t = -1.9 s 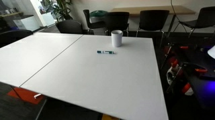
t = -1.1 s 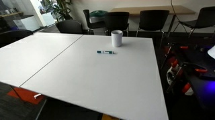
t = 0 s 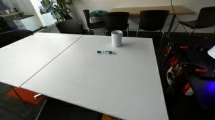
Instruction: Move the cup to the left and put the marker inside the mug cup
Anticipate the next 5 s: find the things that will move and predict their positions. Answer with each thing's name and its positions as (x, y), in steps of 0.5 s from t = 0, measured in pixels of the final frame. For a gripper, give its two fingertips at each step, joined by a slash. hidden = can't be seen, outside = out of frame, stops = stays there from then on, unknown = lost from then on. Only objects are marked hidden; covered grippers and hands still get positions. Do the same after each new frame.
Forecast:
white mug: (117, 38) (117, 38) (117, 38) (117, 38) (117, 38) (117, 38) (117, 38) (117, 38) (117, 38) (115, 38) (112, 38)
gripper: outside (125, 5)/(113, 5) (122, 14)/(111, 14) (119, 21)/(108, 21) (117, 24)/(107, 25) (117, 25)/(107, 26) (114, 29)/(105, 30) (114, 33)/(104, 34) (116, 36)/(107, 37) (113, 38)/(110, 38) (111, 38)/(110, 38)

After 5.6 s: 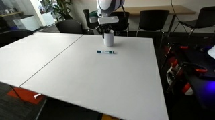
white mug: (109, 38) (103, 39) (99, 41) stops
gripper: (105, 38)/(103, 38) (98, 38)/(97, 39) (94, 41)/(93, 41) (95, 41)/(93, 41) (95, 34)/(88, 37) (99, 28)/(90, 33) (112, 26)/(104, 33) (114, 32)/(109, 38) (111, 38)/(107, 44) (109, 43)/(105, 49) (109, 47)/(106, 53)

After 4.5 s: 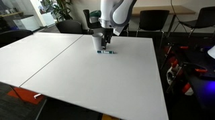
green and white marker: (105, 52) (105, 52) (106, 52) (107, 50) (109, 48) (108, 44) (105, 38) (102, 31) (99, 26) (96, 21) (94, 20)
gripper: (109, 43)/(105, 49) (109, 47)/(106, 53) (108, 50)/(106, 54) (108, 50)/(107, 52) (110, 47)/(109, 49) (110, 44)/(109, 46) (107, 38)/(106, 40) (101, 30)/(100, 32) (98, 21)/(96, 22) stops

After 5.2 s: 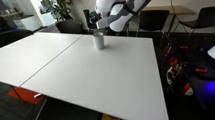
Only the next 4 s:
green and white marker: (94, 20) (94, 24) (94, 27) (95, 29) hidden hidden hidden hidden (98, 40)
gripper: (98, 22)/(95, 22) (98, 24)/(95, 25) (97, 27)/(95, 28) (96, 30)/(94, 30) (99, 29)/(92, 31) (99, 23)/(89, 26) (98, 18)/(87, 20) (96, 18)/(85, 20) (102, 17)/(91, 19)

